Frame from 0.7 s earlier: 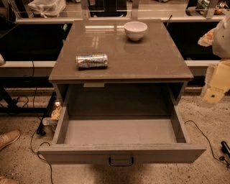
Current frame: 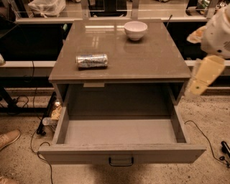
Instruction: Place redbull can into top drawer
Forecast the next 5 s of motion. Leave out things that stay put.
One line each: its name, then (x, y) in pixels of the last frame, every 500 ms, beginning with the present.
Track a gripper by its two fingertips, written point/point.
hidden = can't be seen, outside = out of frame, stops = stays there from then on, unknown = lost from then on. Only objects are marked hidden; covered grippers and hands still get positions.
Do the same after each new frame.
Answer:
silver and blue redbull can: (92, 61) (92, 61) (92, 61) (92, 61) (92, 61) (92, 61) (92, 61) (92, 61) (92, 61) (91, 62) (98, 58)
robot gripper: (190, 97)/(187, 90) (163, 76)/(161, 69) (143, 68)/(142, 61) (127, 68)/(127, 60) (112, 67)/(111, 58) (103, 69)/(103, 59) (98, 71)/(98, 59) (96, 70)/(96, 59) (95, 68)/(96, 60) (94, 66)/(95, 60) (100, 64)/(102, 58)

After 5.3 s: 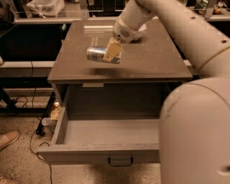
silver and blue redbull can: (104, 55) (122, 66) (127, 73) (128, 80) (130, 95) (132, 107) (131, 114) (128, 116) (124, 118) (121, 118) (120, 120)
robot gripper: (106, 61)/(107, 56) (123, 72)/(123, 66) (128, 80)/(128, 73) (129, 87)/(129, 80) (131, 102)/(132, 95) (133, 114)/(133, 107) (131, 120)/(132, 113) (128, 122)/(129, 115) (124, 123)/(125, 116) (121, 124)/(123, 116) (119, 126)/(123, 116)

